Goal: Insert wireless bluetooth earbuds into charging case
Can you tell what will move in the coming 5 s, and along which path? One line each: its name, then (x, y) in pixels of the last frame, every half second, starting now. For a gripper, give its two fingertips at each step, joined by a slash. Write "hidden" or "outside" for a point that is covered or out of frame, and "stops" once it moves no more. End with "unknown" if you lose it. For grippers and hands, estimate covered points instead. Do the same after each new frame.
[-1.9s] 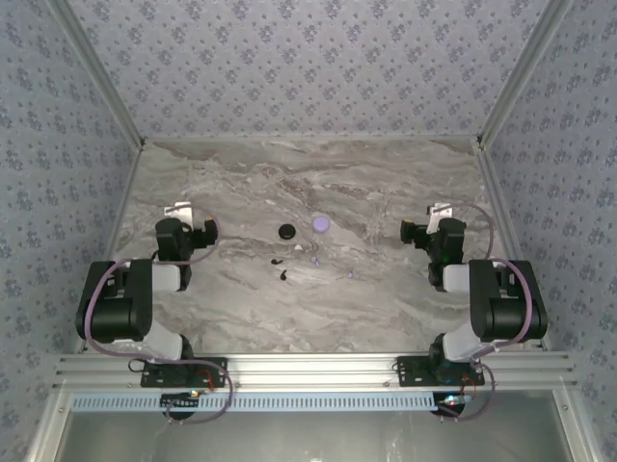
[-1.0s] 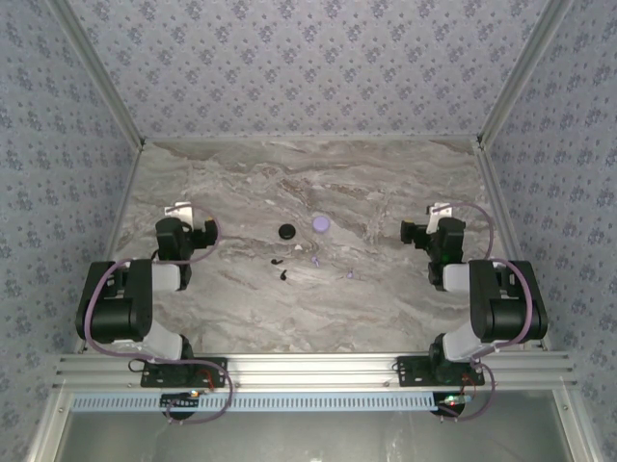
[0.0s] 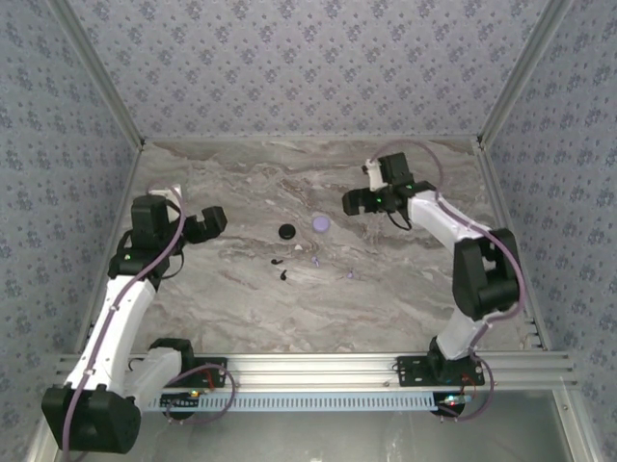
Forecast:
robot's left gripper: (190, 219)/(221, 212) (261, 250)/(275, 248) (305, 231)/(308, 230) (320, 235)/(320, 235) (322, 232)/(322, 232) (318, 230)/(319, 230) (317, 229)/(318, 229) (304, 220)/(310, 219) (309, 218)/(318, 216) (314, 222)/(324, 219) (319, 225)/(329, 222)
robot's right gripper: (345, 201)/(375, 195) (321, 200)/(333, 197) (319, 201)/(325, 199) (318, 204)/(322, 203) (320, 209)/(325, 208) (329, 216)/(334, 214) (335, 221)/(341, 219) (336, 218)/(345, 219) (329, 215)/(336, 217) (329, 217)/(334, 219) (329, 221)/(333, 223)

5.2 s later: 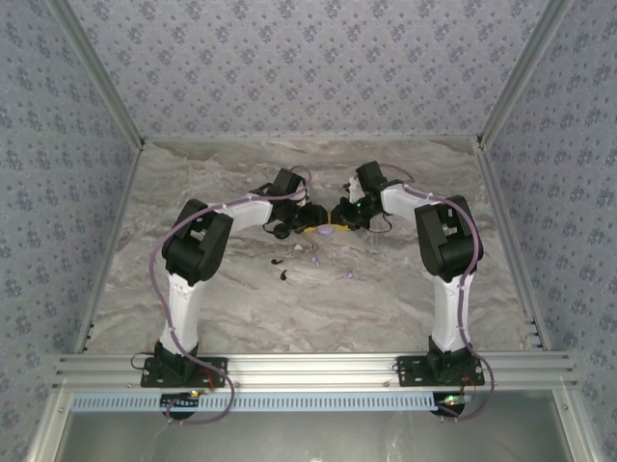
purple earbud charging case: (326, 229) (325, 229) (327, 229) (326, 227) (327, 213) (327, 209) (327, 207) (327, 202) (324, 194) (318, 192) (317, 193)
robot's left gripper: (320, 225)/(331, 221) (322, 225)/(331, 221) (325, 224)/(329, 222) (322, 225)/(325, 223) (324, 207)/(326, 205) (325, 207)/(327, 205) (326, 205)/(328, 204) (323, 205)/(329, 201) (315, 197)/(322, 193) (315, 188)/(321, 187) (313, 190)/(319, 189)
robot's right gripper: (329, 221)/(333, 222) (328, 220)/(332, 222) (330, 220)/(335, 223) (335, 218)/(342, 221) (331, 206)/(339, 210) (329, 205)/(334, 207) (327, 206)/(331, 208) (330, 202)/(331, 203) (331, 190)/(333, 191) (318, 190)/(320, 190) (319, 189)/(321, 188)

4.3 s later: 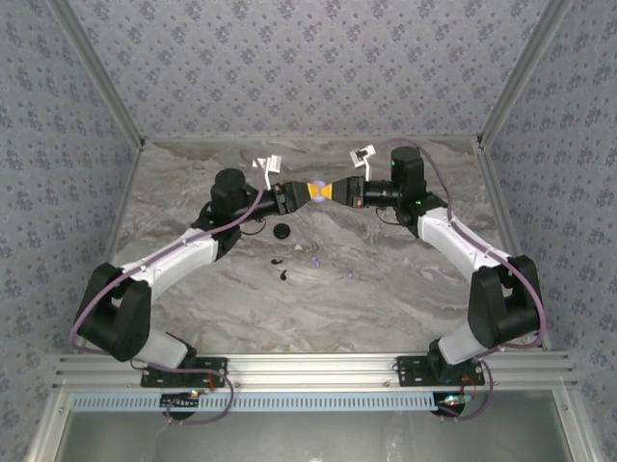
purple earbud charging case: (318, 192) (317, 193) (317, 193) (316, 194) (317, 199) (319, 202) (321, 202) (323, 202) (323, 203) (324, 204) (325, 214)
robot's left gripper: (312, 189)/(319, 188) (313, 189)/(319, 188) (315, 191)/(318, 191) (316, 195)/(318, 195) (314, 201)/(317, 204) (319, 203)/(321, 206) (321, 202)/(323, 206) (323, 201)/(325, 206) (325, 201)/(328, 208) (326, 204)/(328, 208) (330, 214)/(332, 219)
robot's right gripper: (322, 191)/(324, 191) (319, 188)/(320, 188) (319, 189)/(321, 189) (319, 193)/(323, 192) (326, 197)/(335, 192) (325, 205)/(331, 198) (325, 206)/(329, 199) (328, 202)/(329, 199) (327, 203)/(329, 200) (328, 204)/(330, 200) (326, 208)/(333, 198)

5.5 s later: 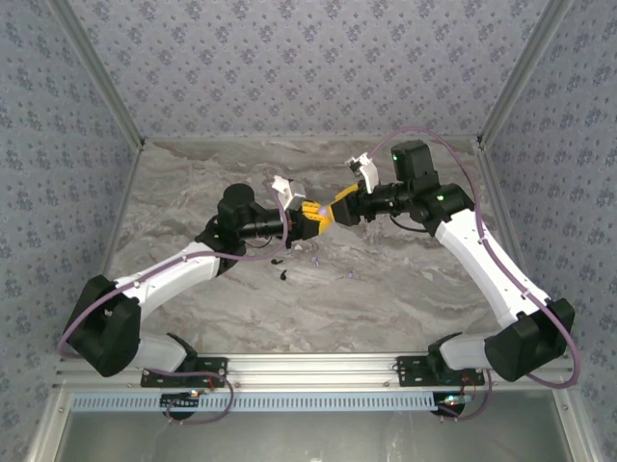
purple earbud charging case: (325, 213) (328, 217) (324, 219) (317, 224) (313, 230) (309, 230) stops
robot's left gripper: (329, 213)/(331, 218) (330, 218)/(331, 223) (326, 218)/(328, 223) (315, 223)/(317, 228) (312, 232)/(315, 236) (305, 231)/(309, 235) stops
robot's right gripper: (326, 207)/(335, 196) (330, 201)/(342, 191) (353, 193)/(370, 187) (358, 255)/(365, 254) (345, 277)/(349, 276) (338, 280)/(340, 279) (350, 272)/(352, 271) (353, 267)/(356, 267) (347, 264)/(355, 262) (343, 263)/(354, 261) (342, 265)/(353, 263)

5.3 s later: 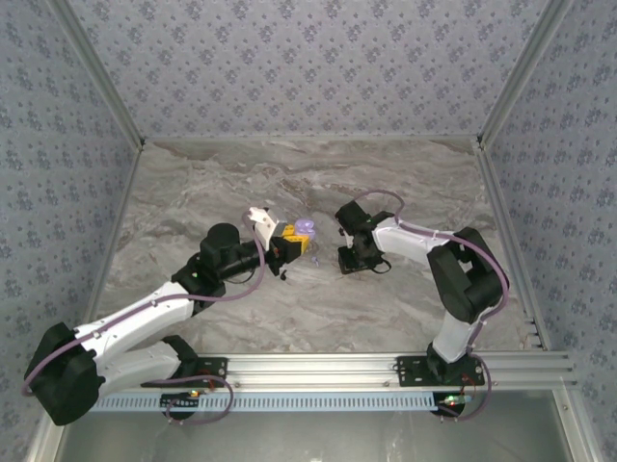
purple earbud charging case: (305, 230) (305, 230) (305, 230) (305, 231) (306, 233) (309, 240) (314, 239) stops
robot's left gripper: (304, 232)/(308, 236) (304, 231)/(308, 236) (304, 231)/(308, 235) (304, 232)/(307, 236) (306, 233)/(309, 237) (311, 240)/(314, 243) (315, 240)/(318, 243) stops
robot's right gripper: (344, 267)/(354, 265) (344, 267)/(353, 265) (344, 268)/(353, 265) (345, 267)/(351, 266) (347, 265)/(353, 264) (349, 254)/(354, 255) (345, 239)/(349, 239) (337, 227)/(342, 226) (326, 222)/(330, 221) (318, 221)/(323, 220) (315, 221)/(320, 220)

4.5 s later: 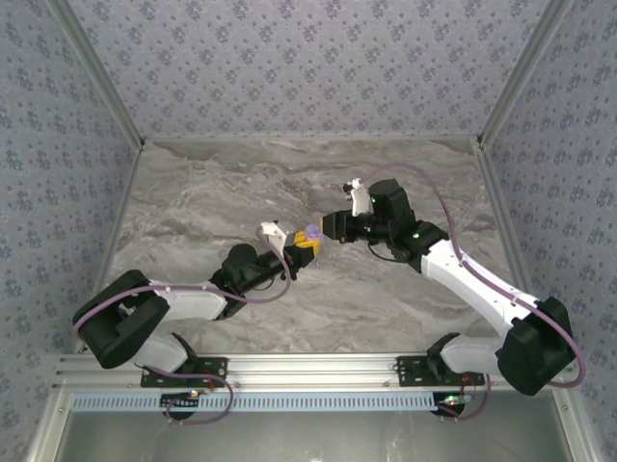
purple earbud charging case: (314, 236) (314, 236) (313, 236) (313, 235) (312, 234) (312, 234) (311, 235) (306, 237) (292, 242) (283, 245) (281, 245)
purple earbud: hidden hidden hidden hidden hidden hidden hidden (311, 239) (297, 244) (287, 247) (286, 247)
robot's left gripper: (316, 236)/(320, 240) (316, 236)/(319, 239) (316, 236)/(319, 239) (315, 234)/(319, 237) (315, 234)/(318, 237) (315, 234)/(318, 237) (315, 235)/(319, 238) (307, 237)/(311, 240) (290, 243)/(294, 247) (283, 248)/(287, 252) (282, 248)/(286, 251)
robot's right gripper: (318, 221)/(323, 220) (315, 221)/(320, 220) (313, 221)/(318, 220) (311, 222)/(317, 221) (310, 224)/(315, 223) (308, 226)/(318, 225) (309, 228)/(324, 225) (327, 221)/(346, 218) (331, 246)/(344, 243) (313, 260)/(322, 258) (308, 258)/(316, 256)

